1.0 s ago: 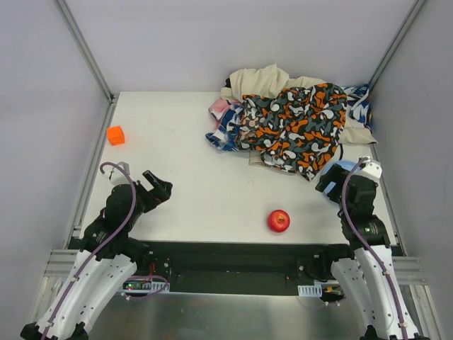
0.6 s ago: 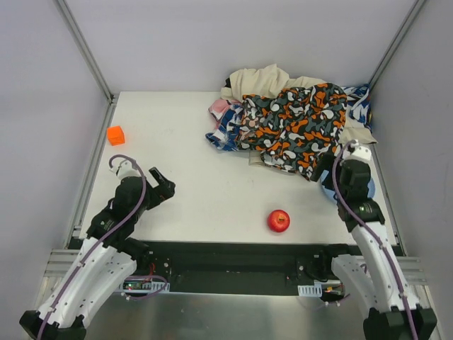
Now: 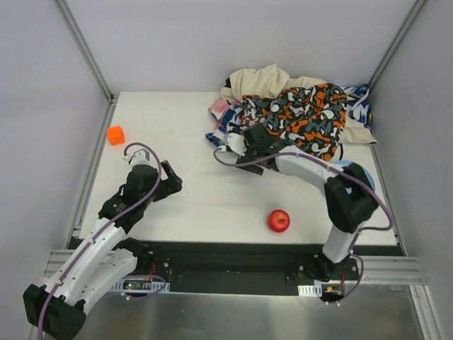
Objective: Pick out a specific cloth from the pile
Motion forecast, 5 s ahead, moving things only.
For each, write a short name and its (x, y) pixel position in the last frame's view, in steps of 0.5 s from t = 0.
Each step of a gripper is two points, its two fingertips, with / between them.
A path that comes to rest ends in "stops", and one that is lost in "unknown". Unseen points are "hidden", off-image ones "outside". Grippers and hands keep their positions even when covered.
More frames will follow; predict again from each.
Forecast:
black cloth: hidden hidden hidden (314, 131) (322, 137) (319, 139) (310, 141) (302, 141) (300, 141) (297, 142) (274, 126)
orange camouflage cloth: (297, 126) (301, 119) (303, 112) (332, 92) (340, 105) (332, 107) (317, 107) (307, 106) (308, 106) (310, 107) (319, 109)
beige cloth: (285, 95) (285, 94) (283, 88) (280, 74) (287, 83) (277, 87) (254, 90) (240, 91) (241, 91) (242, 91) (254, 91)
blue and white patterned cloth: (229, 129) (229, 129) (230, 125) (257, 104) (270, 137) (268, 148) (260, 151) (253, 153) (251, 152) (249, 152) (245, 151)
pink patterned cloth: (222, 111) (222, 111) (222, 110) (247, 107) (262, 117) (257, 122) (240, 123) (230, 122) (229, 121) (229, 121) (224, 127)
left gripper: (165, 161)/(154, 171) (165, 159)/(154, 170) (172, 150)/(162, 162) (206, 121)/(201, 136) (260, 114)/(261, 136) (290, 116)/(290, 137) (285, 124)/(283, 143) (286, 132)/(281, 148) (290, 140)/(282, 152) (282, 144)/(277, 151) (248, 89)/(245, 93)
right gripper: (260, 127)/(265, 139) (251, 125)/(260, 132) (251, 103)/(258, 104) (330, 52)/(336, 54) (342, 70)/(347, 73) (334, 84)/(337, 89) (312, 95)/(315, 100) (300, 98)/(304, 103) (300, 99)/(304, 104) (301, 100)/(304, 105) (312, 102)/(315, 107)

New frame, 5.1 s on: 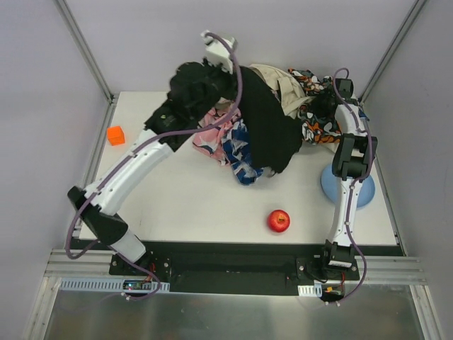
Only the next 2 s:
black cloth: (267, 122) (157, 127) (160, 144) (171, 160) (180, 174)
orange camouflage cloth: (322, 110) (329, 115) (330, 114) (330, 111) (333, 108)
beige cloth: (258, 91) (265, 94) (266, 94) stops
blue and white patterned cloth: (243, 151) (252, 147) stops
pink patterned cloth: (223, 129) (236, 123) stops
left gripper: (239, 72)/(236, 76) (151, 57)/(147, 60) (161, 92)/(156, 99) (165, 120)/(158, 131) (153, 135)/(144, 149)
right gripper: (315, 103)/(319, 108) (325, 100)/(328, 105) (322, 113)/(328, 119) (316, 132)/(327, 138) (311, 163)/(326, 168)

